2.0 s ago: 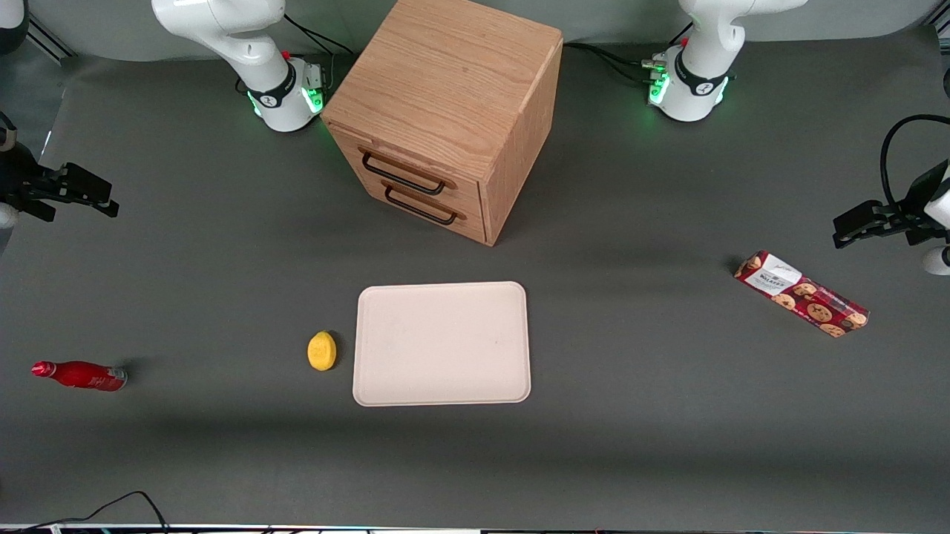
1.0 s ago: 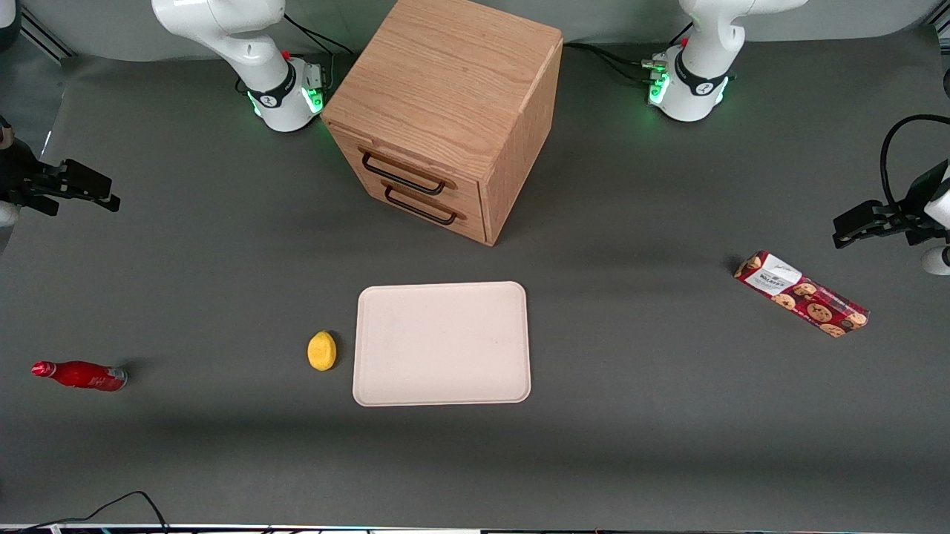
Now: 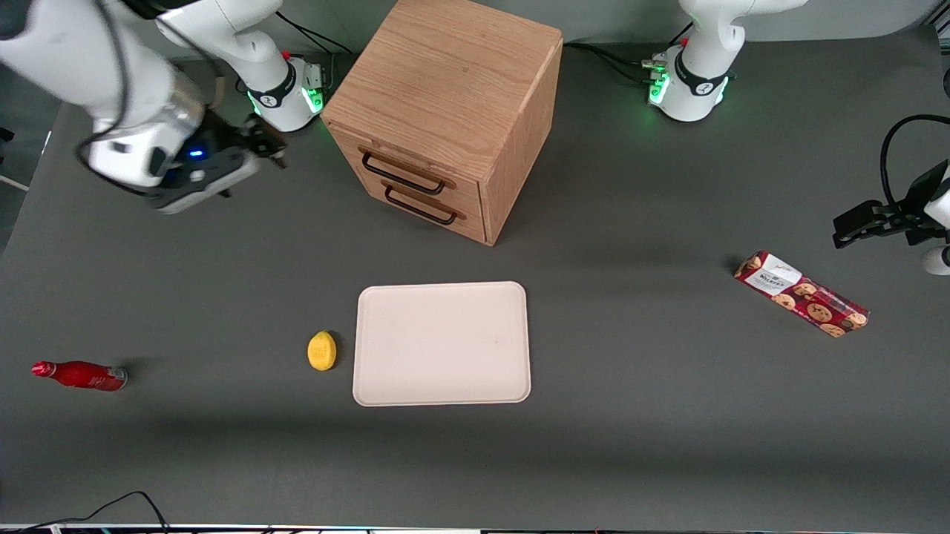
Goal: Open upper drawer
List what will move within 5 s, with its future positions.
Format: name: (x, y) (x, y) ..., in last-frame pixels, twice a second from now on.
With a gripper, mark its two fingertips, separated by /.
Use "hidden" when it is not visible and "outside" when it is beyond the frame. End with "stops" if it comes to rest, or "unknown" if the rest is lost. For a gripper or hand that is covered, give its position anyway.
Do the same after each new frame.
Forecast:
gripper: (231, 191)/(282, 165) (310, 181)/(354, 149) (339, 176)/(380, 141) (355, 201)/(388, 161) (369, 212)/(396, 170) (377, 209)/(401, 170) (380, 205)/(404, 166) (380, 209)/(404, 172) (383, 215)/(407, 178) (381, 219)/(405, 182) (371, 233)/(395, 196)

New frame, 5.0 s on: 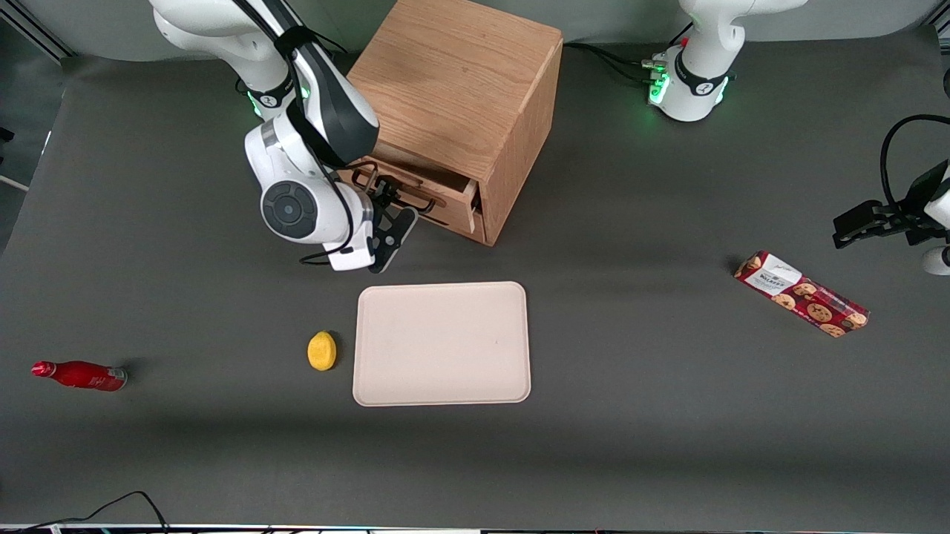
wooden upper drawer with black handle: (427, 133) (419, 149) (410, 165) (403, 179) (396, 190) (392, 197) (388, 201) (384, 206) (381, 212) (377, 217) (374, 223)
gripper: (372, 233)/(395, 196) (367, 252)/(389, 214) (354, 273)/(376, 235) (346, 290)/(367, 252) (340, 303)/(361, 264) (336, 310)/(357, 272) (331, 318)/(352, 278) (329, 321)/(349, 282) (319, 335)/(340, 295) (316, 341)/(335, 300) (315, 341)/(334, 301)

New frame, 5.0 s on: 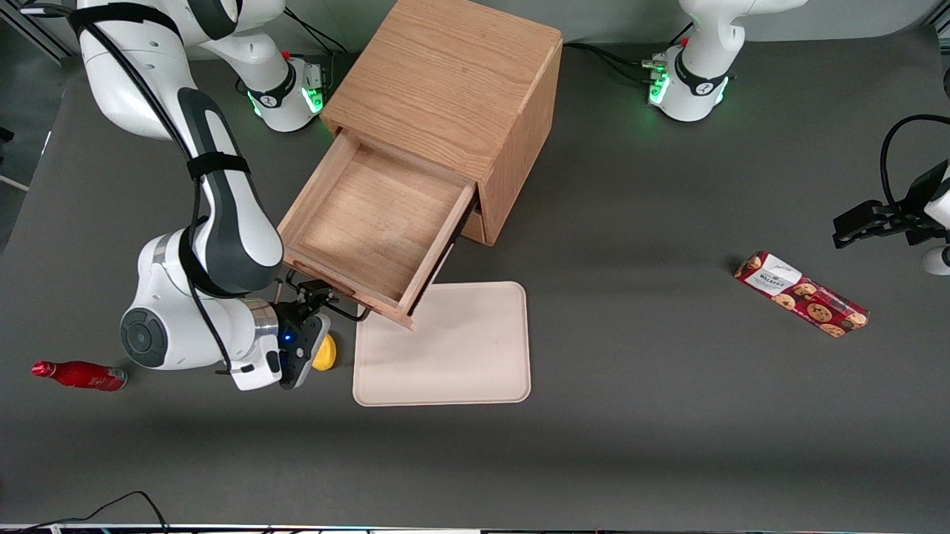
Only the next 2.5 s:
gripper: (315, 341)/(334, 301) (296, 342)/(317, 299) (268, 322)/(295, 278) (196, 253)/(247, 230) (139, 210)/(194, 200) (124, 195)/(177, 187)

